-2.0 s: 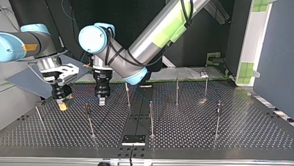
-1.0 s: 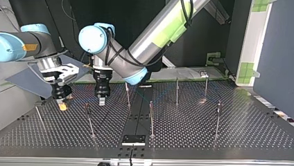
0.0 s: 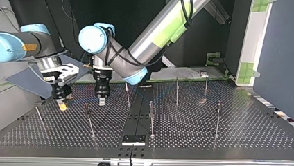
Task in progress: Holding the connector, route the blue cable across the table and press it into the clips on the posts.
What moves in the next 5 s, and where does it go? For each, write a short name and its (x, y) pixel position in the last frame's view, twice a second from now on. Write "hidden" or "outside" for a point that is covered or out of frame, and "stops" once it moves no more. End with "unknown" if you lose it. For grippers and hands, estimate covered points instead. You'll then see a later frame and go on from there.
robot's left gripper: (102, 104) (102, 104) (102, 104) (102, 104) (102, 104) (102, 104) (102, 104) (102, 105) (103, 105) (99, 101) (102, 91)
robot's right gripper: (68, 104) (68, 104) (68, 104) (68, 104) (68, 104) (68, 104) (68, 104) (68, 104) (75, 100) stops

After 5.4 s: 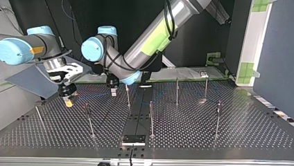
robot's left gripper: (114, 92) (121, 102) (119, 92) (112, 87) (111, 90) (102, 97) (106, 106) (102, 115) stops

